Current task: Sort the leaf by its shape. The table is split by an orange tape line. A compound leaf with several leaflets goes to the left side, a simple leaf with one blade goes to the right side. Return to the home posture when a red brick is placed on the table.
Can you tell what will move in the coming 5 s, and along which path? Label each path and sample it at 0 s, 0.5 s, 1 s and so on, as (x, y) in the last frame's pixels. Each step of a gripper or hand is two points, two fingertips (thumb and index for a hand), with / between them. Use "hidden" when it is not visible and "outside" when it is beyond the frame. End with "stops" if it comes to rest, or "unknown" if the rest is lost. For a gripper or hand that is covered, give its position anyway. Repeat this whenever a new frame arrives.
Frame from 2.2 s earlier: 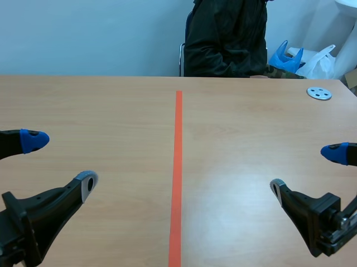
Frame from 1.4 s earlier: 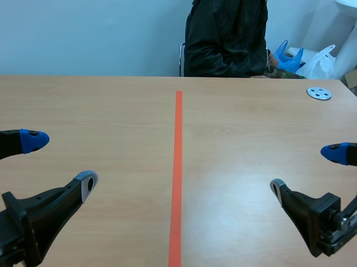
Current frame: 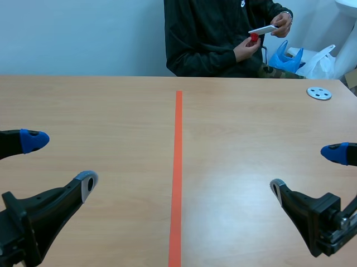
white fern leaf card on red base: (262, 31) (228, 86) (194, 140) (174, 175) (176, 178) (177, 181) (177, 181) (177, 181) (177, 181) (177, 181) (178, 178)
hand on the left: (251, 38)/(260, 39) (224, 90)/(225, 93) (197, 142)/(190, 148) (181, 174)/(169, 181) outside outside outside outside outside outside (263, 66)/(269, 73)
hand on the right: (274, 25)/(271, 33) (278, 42)/(276, 50) (281, 60)/(281, 67) (283, 70)/(284, 77) outside outside outside outside outside outside (258, 71)/(255, 77)
robot's right gripper: (276, 187)/(323, 156) (276, 187)/(323, 156) (276, 187)/(323, 156) (276, 187)/(323, 156) (276, 187)/(323, 156) (276, 187)/(323, 156) (275, 163)/(321, 134) (227, 182)/(261, 152) (186, 202)/(214, 168) (167, 196)/(189, 166) (175, 183)/(182, 174)

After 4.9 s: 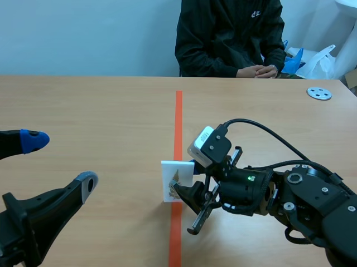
white fern leaf card on red base: (177, 181) (180, 167) (212, 140) (288, 102) (302, 117) (310, 132) (309, 141) stops
hand on the right: (258, 71)/(255, 77) (258, 71)/(255, 77) (258, 71)/(255, 77) (258, 70)/(255, 77) (257, 69)/(253, 77) (256, 69)/(253, 77) (257, 70)/(253, 77) (257, 70)/(253, 77) (257, 70)/(253, 77) (268, 66)/(267, 73) (286, 61)/(291, 68)
robot's right gripper: (173, 185)/(183, 172) (177, 179)/(179, 177) (205, 123)/(207, 121) (294, 95)/(297, 94) (306, 109)/(309, 109) (311, 126)/(313, 126) (306, 133)/(318, 134) (308, 80)/(344, 79) (284, 106)/(329, 98) (259, 154)/(308, 135) (258, 156)/(307, 136)

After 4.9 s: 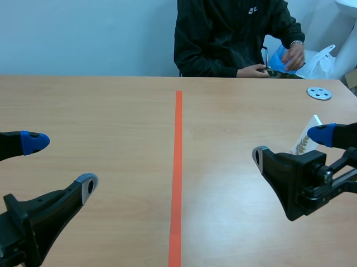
white maple leaf card on green base: hidden hidden hidden hidden hidden (234, 58) (187, 144) (177, 187) stops
hand on the left: (266, 67)/(269, 75) (269, 67)/(272, 75) (272, 68)/(275, 76) (260, 60)/(265, 66) (248, 51)/(256, 57) (228, 61)/(234, 68) (187, 138)/(176, 152) (189, 170)/(171, 177) (206, 134)/(186, 144) (227, 107)/(216, 117) (249, 80)/(247, 90)
hand on the right: (282, 61)/(286, 68) (303, 61)/(308, 65) (298, 77)/(303, 80) (287, 67)/(289, 72) (277, 56)/(275, 64) (268, 48)/(264, 57) outside outside outside outside outside
robot's left gripper: (43, 142)/(87, 173) (43, 142)/(87, 173) (43, 142)/(87, 173) (43, 142)/(87, 173) (43, 142)/(87, 173) (43, 142)/(87, 173) (43, 142)/(87, 173) (43, 142)/(87, 173) (47, 146)/(89, 178) (71, 160)/(106, 193) (111, 171)/(139, 203)

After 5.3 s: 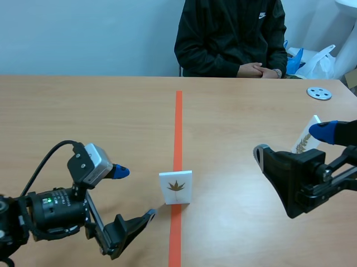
white maple leaf card on green base: (176, 187) (176, 187) (176, 187) (176, 187) (156, 144) (98, 106) (55, 111) (36, 132) (38, 137) (43, 141) (43, 141)
hand on the left: (262, 64)/(266, 73) (263, 67)/(266, 76) (264, 70)/(266, 77) (264, 70)/(266, 77) (264, 70)/(266, 77) (264, 70)/(266, 77) (264, 70)/(266, 78) (264, 71)/(266, 78) (265, 69)/(266, 77) (266, 70)/(267, 77) (264, 52)/(270, 57)
hand on the right: (254, 66)/(260, 77) (257, 70)/(261, 78) (259, 72)/(262, 78) (259, 72)/(262, 78) (259, 72)/(262, 78) (259, 72)/(262, 78) (259, 73)/(262, 79) (259, 73)/(262, 79) (273, 72)/(279, 75) outside outside
robot's left gripper: (127, 174)/(152, 207) (158, 166)/(183, 198) (170, 172)/(185, 192) (176, 179)/(178, 183) (171, 146)/(172, 147) (83, 91)/(84, 92) (45, 119)/(45, 119) (34, 126)/(35, 126) (36, 131)/(37, 131) (24, 132)/(44, 130) (29, 89)/(68, 95)

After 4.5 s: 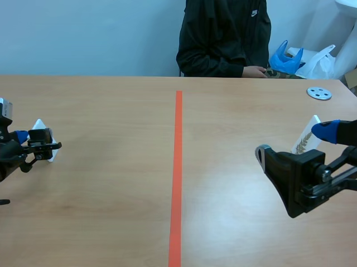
white three-lobed leaf card on blue base: hidden hidden (267, 37) (238, 62) (178, 147) (178, 184) (179, 187) stops
hand on the left: (266, 70)/(267, 77) (264, 52)/(270, 57) (259, 40)/(269, 42) (232, 63)/(237, 68) (184, 138)/(170, 149) (187, 174)/(169, 180) (254, 78)/(251, 83) (266, 60)/(268, 70) (266, 66)/(270, 75) (267, 69)/(272, 76) (268, 69)/(272, 77)
hand on the right: outside outside (280, 37)/(275, 43) (276, 66)/(273, 71) (280, 78)/(285, 80) outside (275, 78)/(280, 80) (263, 69)/(268, 78) (261, 70)/(266, 78) (262, 73)/(266, 78) (263, 73)/(266, 78)
robot's left gripper: (24, 132)/(44, 130) (29, 89)/(68, 95) (79, 107)/(117, 131) (83, 141)/(124, 164) (83, 139)/(124, 161) (83, 139)/(124, 161) (84, 139)/(125, 162) (96, 135)/(132, 174) (114, 154)/(142, 190) (135, 161)/(157, 199) (165, 167)/(188, 203)

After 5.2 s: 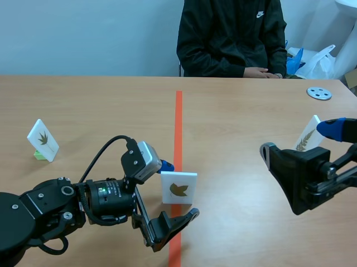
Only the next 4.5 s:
white three-lobed leaf card on blue base: (179, 187) (179, 187) (178, 188) (161, 166) (98, 151) (51, 159) (40, 160) (38, 164) (37, 167) hidden
hand on the right: (263, 73)/(266, 78) (263, 73)/(266, 78) (263, 73)/(266, 78) (263, 73)/(266, 78) (263, 73)/(266, 78) (263, 73)/(266, 78) (269, 70)/(273, 78) (280, 62)/(285, 66) (273, 66)/(277, 67) (283, 74)/(289, 74)
robot's left gripper: (170, 169)/(193, 206) (175, 177)/(185, 194) (175, 183)/(178, 188) (161, 166)/(162, 166) (91, 142)/(92, 142) (44, 149)/(44, 149) (38, 154)/(39, 154) (28, 159)/(32, 158) (8, 145)/(38, 142) (22, 102)/(69, 113)

